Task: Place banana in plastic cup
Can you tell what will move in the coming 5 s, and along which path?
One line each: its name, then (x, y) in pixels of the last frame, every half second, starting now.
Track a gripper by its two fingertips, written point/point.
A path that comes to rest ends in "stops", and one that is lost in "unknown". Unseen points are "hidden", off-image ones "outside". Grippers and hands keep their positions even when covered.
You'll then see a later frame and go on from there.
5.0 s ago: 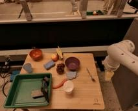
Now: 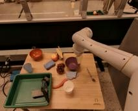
robot's right gripper: (78, 64)/(71, 52) (74, 62)/(66, 51) (72, 62)/(64, 51) (69, 61)/(62, 51) (68, 60)/(60, 51) (66, 60)/(58, 51) (67, 59)/(57, 50) (66, 57)/(55, 51) (66, 57)/(54, 52) stops

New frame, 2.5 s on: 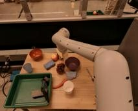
robot's right gripper: (66, 60)/(58, 51) (67, 59)/(57, 50) (66, 57)/(55, 51) (66, 57)/(54, 52) (66, 56)/(53, 52) (65, 56)/(53, 53) (65, 57)/(53, 53) (65, 57)/(53, 54) (64, 57)/(53, 54) (64, 56)/(52, 53) (63, 57)/(52, 54)

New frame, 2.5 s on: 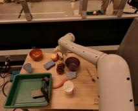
robot's right gripper: (65, 56)/(53, 53) (65, 57)/(53, 53) (65, 57)/(53, 54) (64, 57)/(53, 54) (64, 56)/(52, 53) (63, 57)/(52, 54) (63, 58)/(52, 55) (62, 59)/(51, 55) (63, 56)/(51, 53) (63, 56)/(54, 54) (59, 55)/(56, 54)

